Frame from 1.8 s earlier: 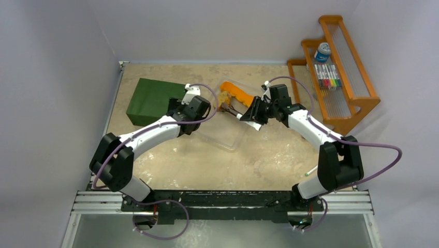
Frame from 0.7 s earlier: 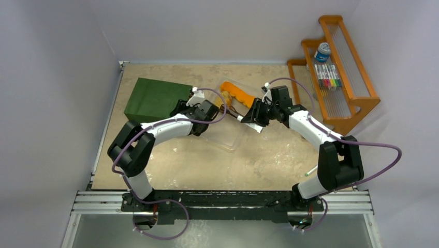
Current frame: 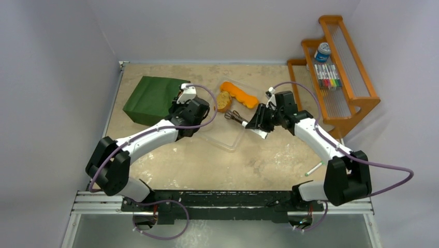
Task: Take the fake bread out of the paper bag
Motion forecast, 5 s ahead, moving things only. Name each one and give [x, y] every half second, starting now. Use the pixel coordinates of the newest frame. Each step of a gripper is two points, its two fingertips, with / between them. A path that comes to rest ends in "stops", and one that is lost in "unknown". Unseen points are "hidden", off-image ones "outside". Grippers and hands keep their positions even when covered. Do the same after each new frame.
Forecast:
green paper bag: [156, 102] [158, 104] [162, 105] [165, 105] [166, 105] [167, 105] [167, 105] [166, 105] [163, 104] [159, 103] [157, 101]
metal tongs: [246, 124] [245, 122] [232, 124] [219, 127] [213, 129] [208, 129] [202, 128] [202, 128] [209, 127] [221, 126] [236, 126]
left gripper: [180, 102]/[178, 106] [178, 105]/[176, 109] [176, 108]/[174, 112] [175, 109]/[173, 112] [175, 109]/[173, 112] [176, 109]/[174, 112] [176, 109]/[174, 112] [176, 109]/[174, 112] [174, 107]/[172, 111] [171, 105]/[169, 108] [169, 102]/[167, 105]
right gripper: [249, 123]/[246, 128] [248, 122]/[245, 127] [236, 124]/[233, 130] [222, 127]/[219, 132] [216, 128]/[213, 134] [211, 128]/[209, 134] [207, 128]/[205, 133] [208, 128]/[205, 133] [214, 126]/[211, 132] [226, 126]/[222, 131] [241, 127]/[236, 132]

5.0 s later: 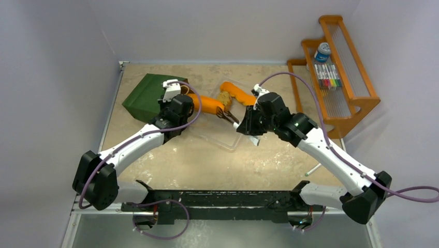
metal tongs: [237, 126] [252, 130] [255, 136] [249, 136] [241, 152] [240, 152] [240, 152] [238, 152] [236, 152] [233, 150] [229, 143]
smooth orange baguette: [205, 104] [228, 102] [238, 108] [234, 106] [234, 105] [234, 105] [234, 105] [233, 105] [231, 105] [228, 105] [227, 105]
left gripper: [169, 101]/[167, 105] [167, 101]/[165, 104] [166, 101]/[164, 104] [165, 101]/[163, 105] [165, 101]/[163, 105] [166, 101]/[164, 105] [166, 101]/[164, 105] [166, 102]/[164, 105] [165, 102]/[163, 106] [164, 104]/[162, 107] [162, 106]/[159, 110]
right gripper: [241, 127]/[237, 132] [254, 130]/[249, 133] [257, 135]/[252, 139] [252, 133]/[246, 136] [252, 129]/[246, 137] [249, 141]/[241, 146] [245, 153]/[236, 155] [243, 161]/[233, 161] [241, 161]/[232, 162] [238, 158]/[231, 160] [235, 149]/[229, 153]

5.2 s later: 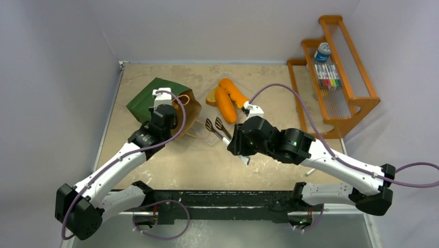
metal tongs: [228, 140] [212, 136] [199, 136] [197, 139] stops
right gripper: [234, 145]/[228, 149] [219, 139]/[213, 144] [206, 138]/[201, 143] [205, 137]/[198, 140] [206, 137]/[198, 141] [208, 146]/[202, 153] stops

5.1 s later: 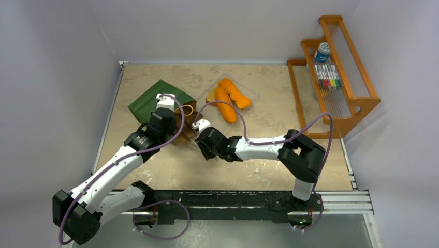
green paper bag: [165, 112] [164, 112] [163, 111] [161, 111] [158, 112] [156, 112] [155, 112] [154, 111] [153, 110] [150, 108] [146, 107]
metal tongs: [195, 142] [192, 135] [191, 130] [190, 127] [187, 127] [185, 126] [184, 125] [187, 122] [197, 120] [210, 122] [217, 122]
croissant: hidden hidden hidden hidden hidden hidden hidden hidden [172, 102] [182, 100] [191, 101]
left gripper: [162, 112]/[160, 115] [162, 112]/[160, 115] [163, 112]/[160, 115] [163, 112]/[161, 115] [164, 112]/[162, 116] [166, 112]/[164, 116] [166, 112]/[164, 116] [163, 111]/[161, 114] [157, 107]/[155, 111] stops
right gripper: [206, 148]/[202, 153] [204, 142]/[199, 147] [204, 137]/[200, 142] [202, 134]/[198, 139] [199, 133]/[195, 138] [197, 134]/[193, 139] [196, 132]/[192, 136] [198, 129]/[194, 134] [207, 127]/[203, 132] [219, 129]/[214, 133] [225, 130]/[220, 134]

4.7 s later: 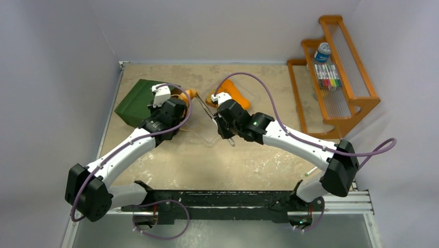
metal tongs: [215, 121] [219, 123] [219, 126] [217, 130] [220, 128] [225, 124] [214, 122] [197, 128] [181, 130] [173, 130] [169, 133]
croissant: [187, 99] [194, 103] [195, 108] [195, 113] stops
left gripper: [159, 105]/[157, 109] [152, 105]/[150, 108] [146, 106]/[144, 109] [144, 107]/[142, 111] [146, 108]/[144, 112] [149, 109]/[147, 112] [150, 110]/[148, 113] [149, 110]/[147, 113] [150, 110]/[148, 113] [153, 110]/[151, 113] [154, 110]/[152, 113]
right gripper: [223, 129]/[218, 132] [227, 132]/[222, 135] [226, 134]/[221, 138] [224, 137]/[219, 141] [228, 136]/[222, 140] [233, 133]/[228, 138] [224, 131]/[219, 136] [207, 132]/[202, 138] [192, 133]/[187, 139] [183, 132]/[179, 139] [178, 129]/[172, 136]

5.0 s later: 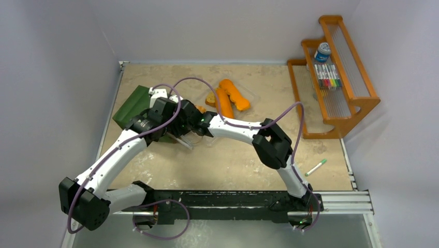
green paper bag: [148, 114] [148, 115] [144, 116] [144, 115] [151, 116] [164, 116] [170, 117] [171, 120] [172, 124] [171, 127] [169, 128]
metal tongs: [169, 133] [169, 133] [167, 132] [169, 131] [181, 132] [190, 131] [196, 133] [198, 136] [197, 139] [194, 137] [191, 139]
left gripper: [154, 110]/[152, 113] [156, 110]/[154, 113] [157, 110]/[155, 114] [155, 109]/[153, 113] [154, 108]/[152, 112] [160, 109]/[158, 112] [162, 110]/[160, 114] [162, 114]/[160, 117] [160, 118]/[158, 122] [157, 122]/[155, 126] [157, 123]/[155, 126]
right gripper: [178, 128]/[172, 136] [178, 132]/[173, 139] [175, 134]/[171, 139] [178, 135]/[174, 139] [190, 136]/[185, 140] [199, 136]/[194, 140] [205, 138]/[200, 142] [207, 140]/[203, 145] [206, 141]/[202, 146] [204, 139]/[201, 145] [200, 140]/[197, 145]

